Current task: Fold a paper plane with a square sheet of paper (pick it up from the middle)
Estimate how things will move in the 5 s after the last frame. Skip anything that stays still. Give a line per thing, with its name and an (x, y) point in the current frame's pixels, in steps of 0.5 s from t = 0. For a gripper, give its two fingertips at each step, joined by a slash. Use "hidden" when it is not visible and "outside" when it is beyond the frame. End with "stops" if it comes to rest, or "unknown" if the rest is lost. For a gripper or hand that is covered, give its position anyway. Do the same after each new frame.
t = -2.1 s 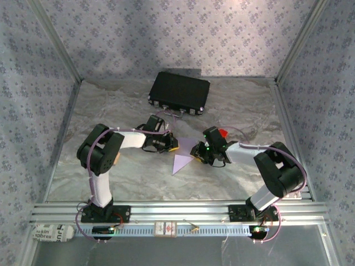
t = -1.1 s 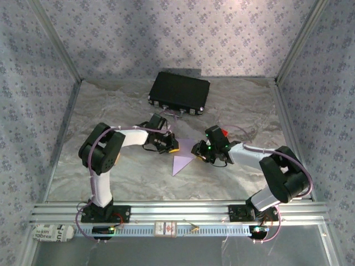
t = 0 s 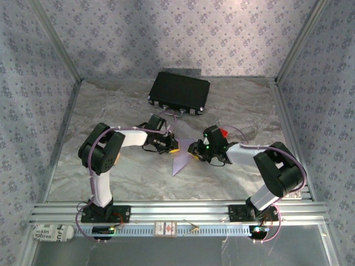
robot's left gripper: (178, 150)/(179, 150) (178, 150)/(179, 150) (178, 150)/(179, 150) (178, 150)/(179, 150) (178, 150)/(179, 150) (178, 150)/(179, 150) (175, 146)/(179, 145) (180, 157)/(187, 160) (178, 162)/(185, 166) (177, 162)/(182, 165) (178, 161)/(182, 164)
robot's right gripper: (188, 151)/(192, 154) (189, 148)/(192, 151) (189, 148)/(192, 150) (187, 147)/(190, 149) (187, 148)/(190, 150) (188, 150)/(190, 151) (190, 148)/(190, 148) stops

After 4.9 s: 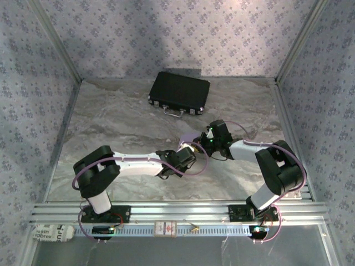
purple paper sheet: (186, 147) (186, 147) (186, 148) (187, 148) (187, 147) (190, 147) (192, 147) stops
robot's left gripper: (178, 161)/(182, 164) (178, 161)/(180, 163) (178, 162)/(179, 162) (179, 161)/(179, 161) (180, 162)/(180, 162) (184, 162)/(184, 162) (187, 162)/(187, 162) stops
robot's right gripper: (191, 145)/(191, 145) (191, 145)/(191, 145) (191, 145)/(191, 145) (197, 140)/(201, 144) (202, 142)/(207, 146) (201, 143)/(204, 146) (196, 145)/(199, 147) (192, 148)/(193, 148) stops

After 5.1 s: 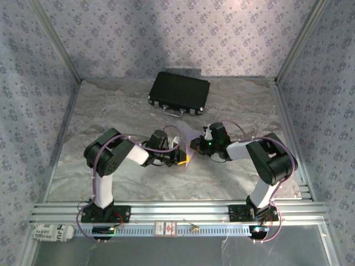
robot's left gripper: (189, 160)/(189, 160) (189, 161)/(189, 161) (189, 161)/(189, 161) (189, 161)/(189, 161) (189, 161)/(189, 161) (188, 162)/(188, 161) (187, 163)/(187, 163) (187, 166)/(187, 166) (187, 167)/(187, 167) (186, 169)/(186, 169) (186, 170)/(186, 170)

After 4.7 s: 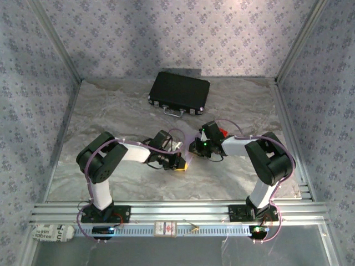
robot's left gripper: (186, 169)/(186, 169) (185, 171)/(185, 171) (184, 173)/(184, 173) (181, 173)/(181, 173) (190, 158)/(190, 158) (192, 159)/(192, 159) (191, 165)/(191, 165) (188, 169)/(188, 169) (183, 175)/(183, 175) (190, 159)/(190, 159) (189, 161)/(189, 161)

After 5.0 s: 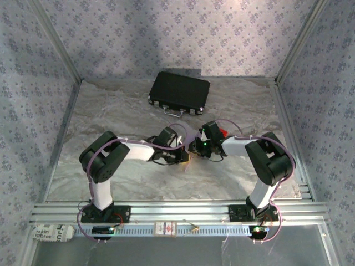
robot's right gripper: (189, 150)/(191, 151) (194, 145)/(196, 146) (192, 147)/(194, 148) (197, 144)/(198, 145) (201, 140)/(203, 142) (206, 137)/(208, 138) (204, 131)/(206, 133) (200, 141)/(201, 142) (197, 139)/(198, 140) (190, 154)/(190, 154) (192, 155)/(192, 155)

